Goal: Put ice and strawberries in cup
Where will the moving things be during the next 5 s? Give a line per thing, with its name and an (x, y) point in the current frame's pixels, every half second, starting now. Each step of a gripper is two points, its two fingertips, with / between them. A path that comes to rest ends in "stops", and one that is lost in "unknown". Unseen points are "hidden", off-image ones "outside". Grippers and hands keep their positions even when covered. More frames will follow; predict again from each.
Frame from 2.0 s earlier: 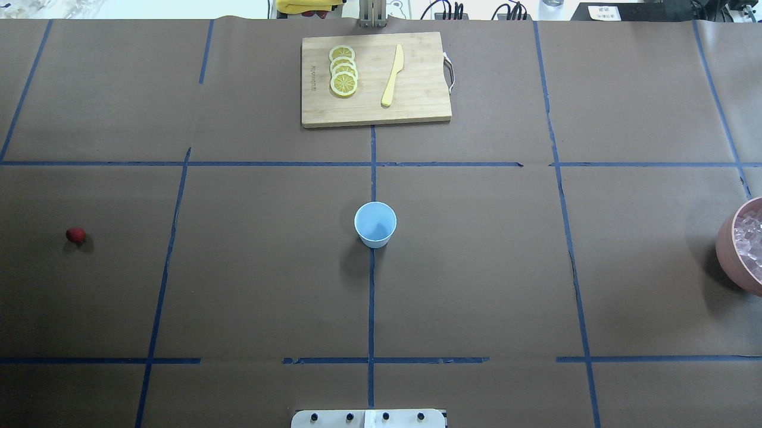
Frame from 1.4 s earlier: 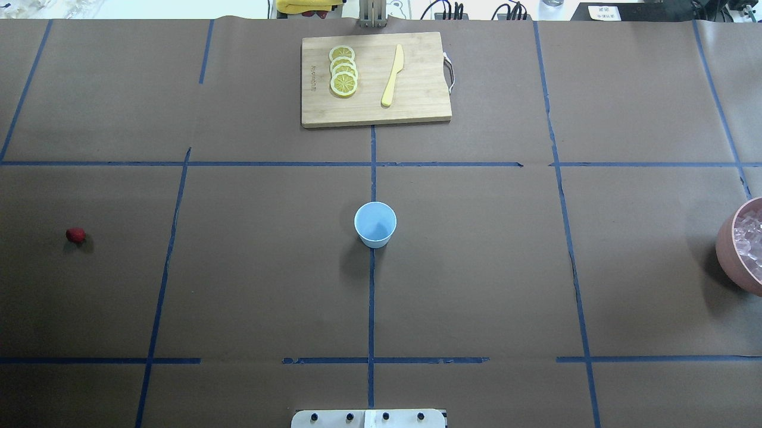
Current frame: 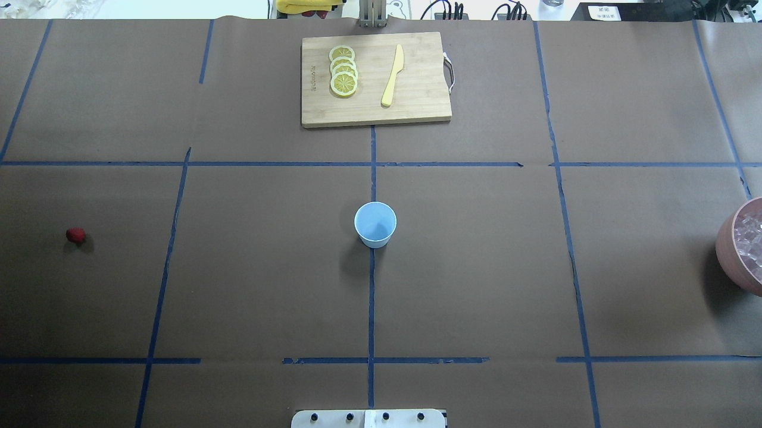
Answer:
clear ice cube: (758, 233) (758, 233) (758, 233) (758, 233) (758, 233) (758, 233) (760, 229) (745, 205) (724, 174) (573, 178) (443, 190)
robot's right gripper: outside outside outside (760, 223)/outside (757, 229)/outside (757, 230)/outside (761, 227)/outside (757, 216)/outside (727, 179)/(737, 177) (577, 166)/(588, 165) (426, 191)/(437, 191)

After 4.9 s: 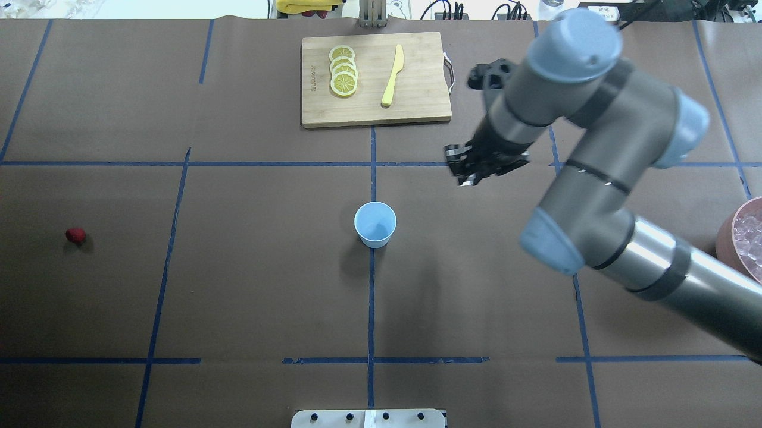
clear ice cube: (466, 182) (386, 211) (369, 222) (375, 224) (374, 229) stops
robot's right gripper: (460, 182)/(471, 182) (372, 211)/(384, 211) (363, 220)/(375, 220) (369, 221)/(380, 221) (358, 219)/(394, 218) (354, 214)/(402, 214) (385, 186)/(437, 188) (507, 165)/(560, 156) (639, 171)/(691, 153) (740, 200)/outside outside

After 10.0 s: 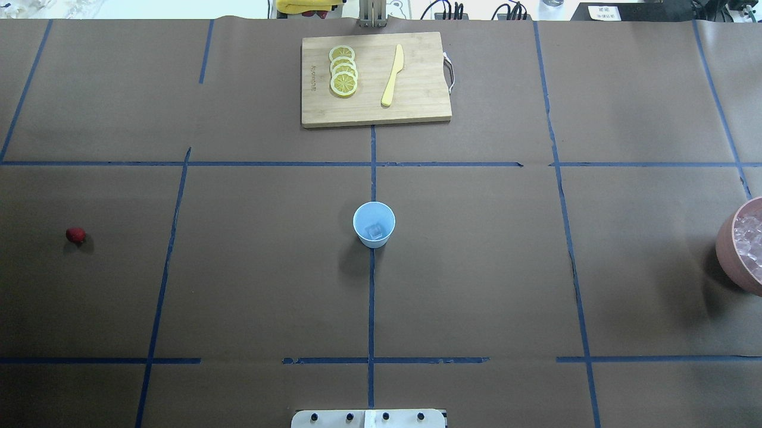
clear ice cube: hidden (655, 146) (538, 163) (443, 184) (399, 201) (382, 214) (377, 218) (374, 222) stops
robot's right gripper: outside (679, 157)/(689, 153) (523, 164)/(535, 163) (424, 187)/(436, 187) (390, 205)/(402, 205) (374, 217)/(385, 217) (371, 219)/(382, 219) (364, 219)/(387, 218) (356, 217)/(394, 216) (348, 213)/(397, 214) (382, 198)/(431, 199)

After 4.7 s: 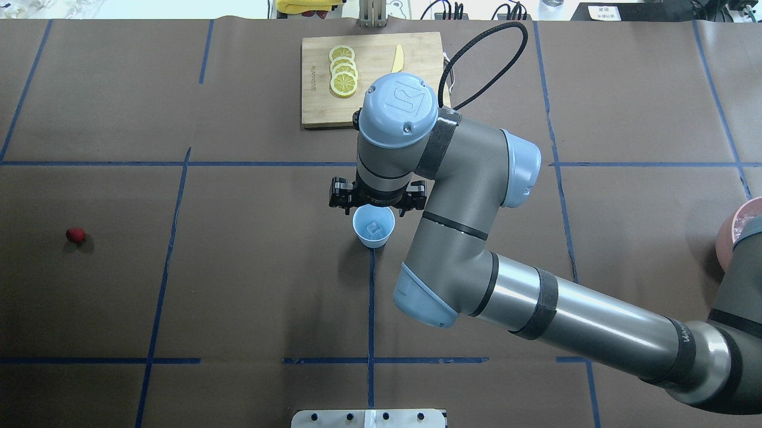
robot's right gripper: (351, 209)/(400, 211) (435, 190)/(485, 188) (608, 190)/(656, 177) (746, 223)/outside outside outside outside outside outside outside outside

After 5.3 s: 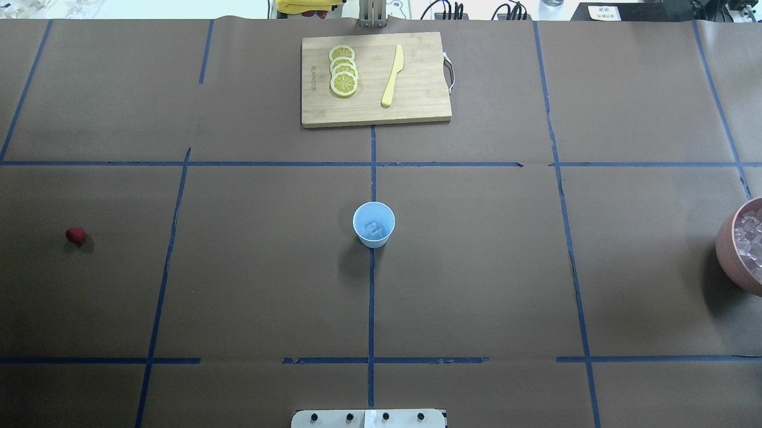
clear ice cube: hidden hidden hidden hidden (760, 218) (686, 186) (570, 173) (443, 183) (385, 195) (377, 210) (374, 213)
robot's right gripper: outside outside outside outside outside (703, 186)/(711, 182) (555, 165)/(566, 164) (429, 180)/(440, 181) (379, 194)/(390, 194) (371, 208)/(382, 208) (368, 211)/(380, 211)

